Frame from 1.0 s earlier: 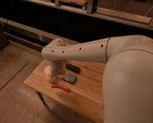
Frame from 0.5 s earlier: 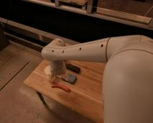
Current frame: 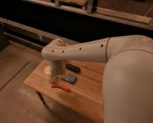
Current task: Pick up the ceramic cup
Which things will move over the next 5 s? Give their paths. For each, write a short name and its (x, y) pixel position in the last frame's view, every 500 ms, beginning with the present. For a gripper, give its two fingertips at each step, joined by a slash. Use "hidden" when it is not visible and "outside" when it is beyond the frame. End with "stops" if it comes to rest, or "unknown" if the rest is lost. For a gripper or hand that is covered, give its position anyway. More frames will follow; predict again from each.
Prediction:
cream ceramic cup: (51, 73) (51, 73) (51, 73) (51, 73) (51, 73) (51, 73) (51, 73) (51, 73) (51, 73) (54, 72) (54, 72)
robot gripper: (53, 83)/(67, 80) (53, 83)/(67, 80) (53, 83)/(67, 80) (52, 82)/(66, 79) (52, 76)/(65, 72) (53, 73)/(66, 70) (55, 72)/(68, 72) (50, 69)/(64, 68) (52, 73)/(64, 71) (56, 73)/(61, 73) (56, 73)/(61, 72)

